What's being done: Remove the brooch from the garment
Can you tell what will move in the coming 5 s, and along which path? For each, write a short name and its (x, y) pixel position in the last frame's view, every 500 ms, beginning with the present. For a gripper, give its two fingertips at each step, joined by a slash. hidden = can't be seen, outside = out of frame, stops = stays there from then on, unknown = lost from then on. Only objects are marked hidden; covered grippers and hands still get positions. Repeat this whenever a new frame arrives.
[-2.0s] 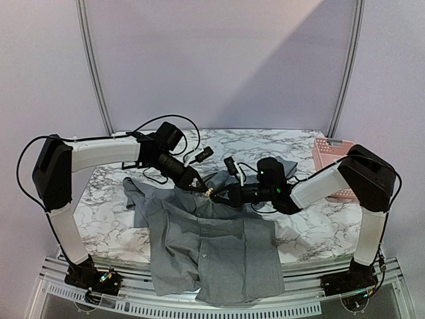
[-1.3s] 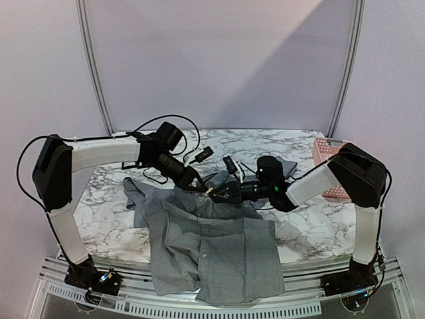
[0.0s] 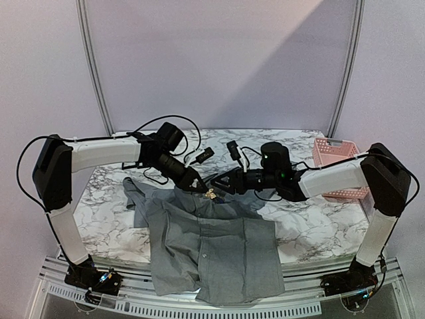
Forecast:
gold brooch: (211, 194) (211, 194) (210, 194) (210, 193) (210, 193) (209, 192) (208, 190) (211, 191) (213, 193) (216, 194) (222, 187)
robot's left gripper: (207, 191)/(207, 191) (207, 191)/(207, 191) (207, 191)/(208, 191) (207, 191)/(207, 191) (207, 191)/(207, 191) (200, 183)/(209, 190) (185, 158)/(198, 164) (176, 149)/(191, 154) stops
robot's right gripper: (212, 183)/(216, 180) (215, 191)/(219, 189) (213, 192)/(216, 191) (213, 195)/(214, 194) (212, 195)/(212, 195) (212, 194)/(213, 194) (211, 192)/(211, 192) (213, 192)/(213, 192) (215, 195)/(215, 194) (218, 196)/(218, 196) (224, 193)/(224, 193)

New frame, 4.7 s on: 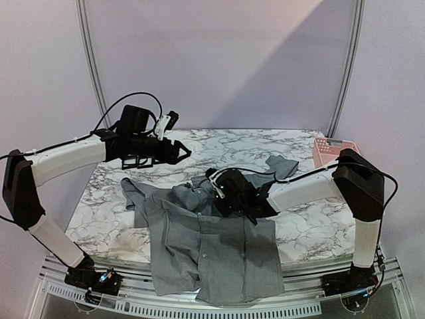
gold brooch: (216, 195) (226, 180) (226, 157) (218, 145) (216, 161) (216, 164) (215, 165) (216, 163) (213, 156) (208, 145) (206, 140)
robot's left gripper: (175, 149)/(190, 154) (172, 146)/(187, 151) (180, 140)/(193, 147) (196, 142)/(203, 146) (207, 158)/(211, 160) (209, 163)/(211, 165) (211, 165)/(212, 166) (213, 165)/(213, 165) (204, 149)/(205, 149) (200, 140)/(200, 140) (200, 140)/(200, 140)
robot's right gripper: (220, 195)/(220, 195) (228, 186)/(228, 186) (238, 151)/(238, 151) (223, 146)/(223, 146) (221, 161)/(221, 161) (220, 165)/(220, 165) (218, 166)/(218, 166) (218, 166)/(219, 165) (228, 153)/(232, 149) (221, 157)/(228, 152) (212, 161)/(219, 154)

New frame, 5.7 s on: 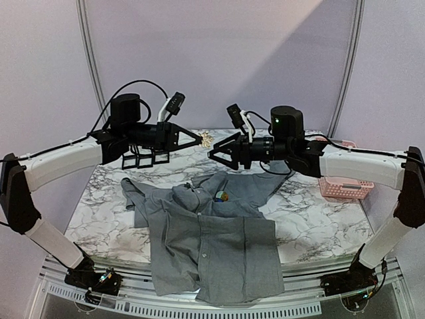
gold brooch: (206, 140) (206, 140) (206, 141) (207, 141) (207, 141) (206, 140) (206, 142) (206, 144) (205, 146) (206, 149) (207, 152)
robot's left gripper: (201, 140)/(201, 140) (202, 142)/(202, 142) (203, 143)/(203, 143) (203, 144)/(203, 144) (203, 144)/(203, 144) (203, 143)/(203, 143) (203, 143)/(203, 143) (203, 146)/(203, 146) (202, 147)/(202, 147) (202, 153)/(202, 153) (201, 153)/(202, 153)
robot's right gripper: (208, 156)/(214, 148) (208, 153)/(212, 147) (207, 150)/(210, 146) (207, 148)/(209, 145) (206, 147)/(208, 146) (207, 145)/(208, 145) (205, 142)/(207, 143) (206, 142)/(207, 143) (207, 143)/(209, 144) (213, 139)/(216, 140) (221, 147)/(228, 145)

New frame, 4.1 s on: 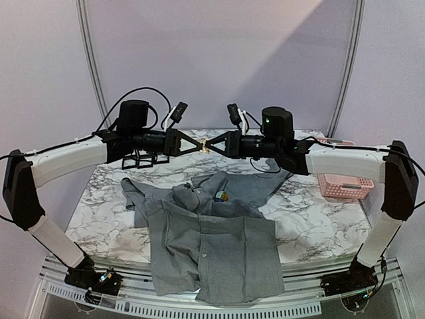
robot's right gripper: (208, 143)/(210, 144) (213, 139)/(217, 140) (220, 150)/(229, 146) (210, 163)/(221, 154) (206, 164)/(215, 154) (205, 161)/(213, 152) (206, 154)/(211, 148) (206, 149)/(210, 145) (207, 149)/(209, 146) stops

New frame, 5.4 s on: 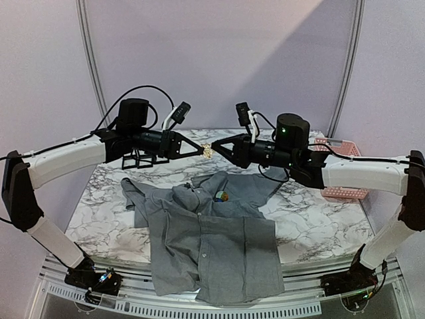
robot's right gripper: (213, 145)/(216, 144) (215, 148)/(222, 142) (218, 160)/(229, 149) (209, 170)/(221, 157) (205, 167)/(216, 153) (204, 167)/(212, 157) (204, 165)/(210, 158) (207, 164)/(211, 157) (209, 158)/(213, 153) (208, 159)/(211, 154) (211, 156)/(215, 151)

